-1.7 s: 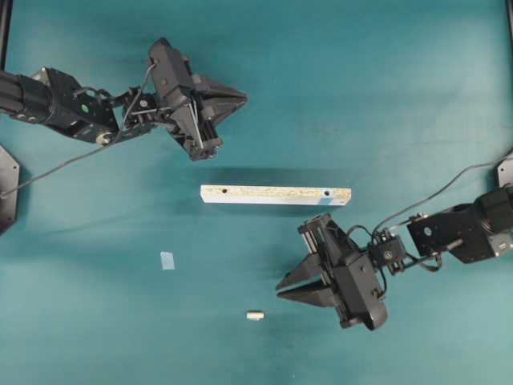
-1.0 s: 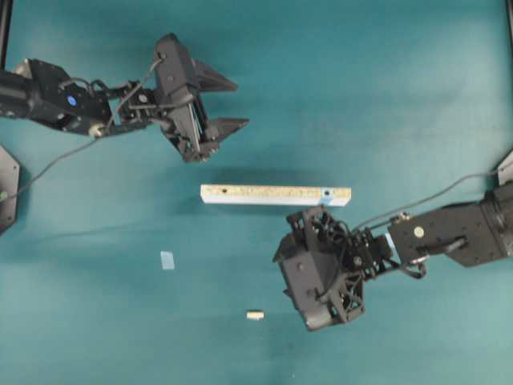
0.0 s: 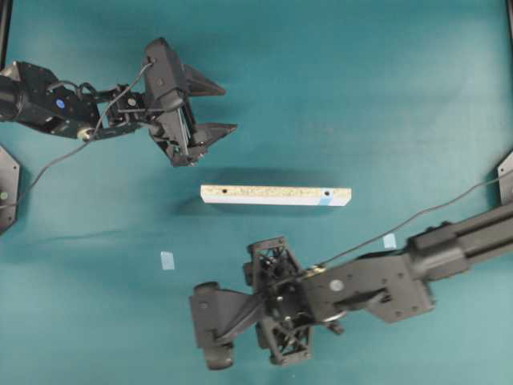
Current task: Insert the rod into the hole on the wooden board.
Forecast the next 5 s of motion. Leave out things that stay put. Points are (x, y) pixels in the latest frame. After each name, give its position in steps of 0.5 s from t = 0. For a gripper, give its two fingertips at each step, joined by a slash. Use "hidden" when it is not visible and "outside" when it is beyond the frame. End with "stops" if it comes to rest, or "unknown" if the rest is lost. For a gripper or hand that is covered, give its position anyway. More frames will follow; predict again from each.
robot's left gripper: (218, 90)/(233, 132) (211, 91)/(225, 134) (213, 119)/(222, 166) (203, 147)/(207, 196) (199, 152)/(202, 200) (214, 169)/(216, 215) (217, 168)/(219, 215) stops
robot's right gripper: (251, 326)/(247, 284) (235, 336)/(238, 294) (239, 341)/(242, 299) (237, 342)/(240, 301) (237, 342)/(240, 301) (236, 342)/(240, 300) (238, 341)/(242, 301) (236, 339)/(239, 299) (234, 335)/(237, 298) (231, 329)/(235, 292) (234, 318)/(236, 298)

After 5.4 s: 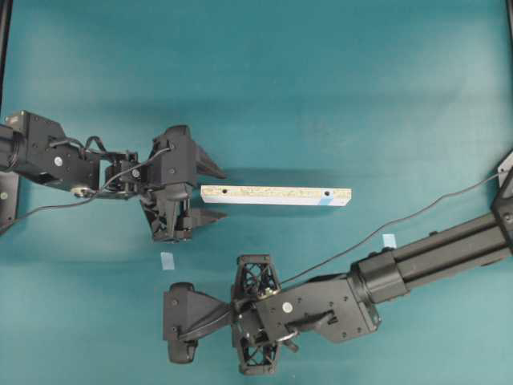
short wooden rod: hidden hidden hidden hidden hidden (264, 245) (275, 227) (282, 209) (286, 206) (292, 207) (312, 207)
robot's left gripper: (219, 172)/(221, 218) (219, 172)/(221, 218) (220, 172)/(222, 218) (220, 174)/(221, 220) (220, 175)/(221, 222) (220, 181)/(220, 228) (219, 182)/(219, 229) (217, 181)/(218, 225) (213, 184)/(214, 212) (211, 177)/(213, 204) (212, 182)/(213, 199)
robot's right gripper: (237, 317)/(239, 300) (239, 316)/(241, 301) (242, 311)/(243, 305) (231, 297)/(231, 291) (206, 285)/(207, 279) (261, 249)/(261, 242) (270, 228)/(269, 222) (285, 214)/(284, 207) (290, 211)/(288, 204) (295, 212)/(294, 205) (316, 211)/(315, 205)

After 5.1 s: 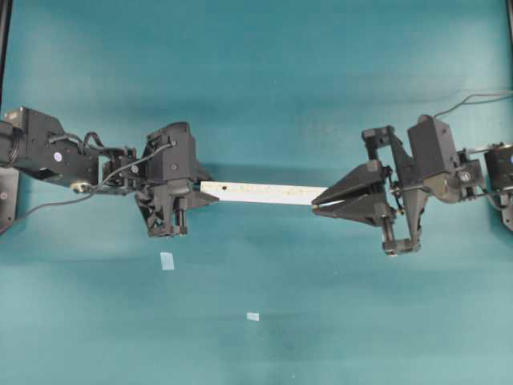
short wooden rod: (315, 207) (324, 187) (326, 185) (329, 187) (327, 186) (322, 187) (321, 188) (322, 189) (326, 191) stops
robot's left gripper: (212, 182)/(213, 198) (211, 187)/(212, 203) (213, 191)/(213, 207) stops
robot's right gripper: (319, 211)/(318, 204) (330, 192)/(329, 186) (323, 193)/(322, 187) (332, 190)/(332, 184) (330, 190)/(330, 185) (324, 191)/(324, 186) (324, 192)/(324, 187) (327, 200)/(327, 195) (331, 201)/(331, 196) (337, 202)/(337, 197) (334, 204)/(333, 199)

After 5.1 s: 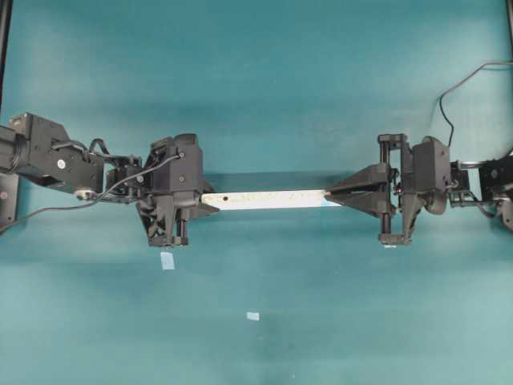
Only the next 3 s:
robot's left gripper: (211, 194)/(212, 210) (212, 194)/(212, 210) (212, 195)/(212, 211) (211, 196)/(211, 212) (211, 196)/(211, 212) (211, 196)/(211, 214) (201, 182)/(201, 230)
robot's right gripper: (334, 205)/(334, 199) (334, 205)/(334, 200) (337, 205)/(337, 200) (335, 222)/(335, 189) (333, 222)/(333, 183) (339, 209)/(338, 167) (341, 207)/(341, 165)

